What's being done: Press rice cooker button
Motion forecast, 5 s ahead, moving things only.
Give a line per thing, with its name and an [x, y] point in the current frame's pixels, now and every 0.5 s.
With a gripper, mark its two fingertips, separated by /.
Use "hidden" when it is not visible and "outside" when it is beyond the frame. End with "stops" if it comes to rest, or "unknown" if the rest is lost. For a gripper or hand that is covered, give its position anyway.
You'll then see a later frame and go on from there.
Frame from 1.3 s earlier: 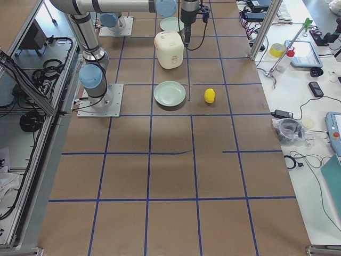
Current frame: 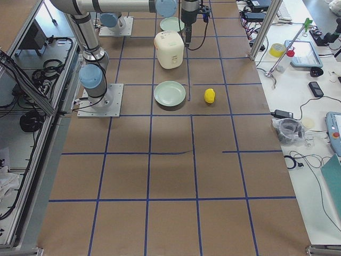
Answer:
black robot gripper: [186, 46]/[188, 46] [186, 45]/[187, 45] [185, 44]/[186, 44] [183, 42]/[184, 42] [180, 41]/[181, 41] [177, 39]/[178, 39] [175, 40]/[177, 40] [175, 42]/[176, 42] [174, 44]/[175, 44] [174, 43]/[175, 43] [176, 40]/[177, 40]

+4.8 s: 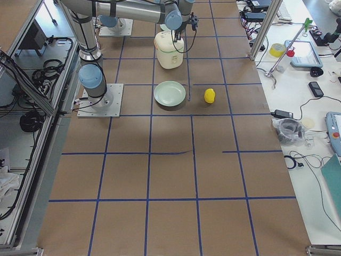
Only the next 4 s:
cream rice cooker lid: [168, 39] [167, 32] [165, 24] [165, 20] stops
black robot gripper: [175, 42]/[176, 42] [178, 37]/[179, 37] [182, 32]/[183, 32] [185, 32]/[186, 32] [187, 37]/[188, 37] [189, 42]/[190, 42] [189, 44]/[190, 44] stops

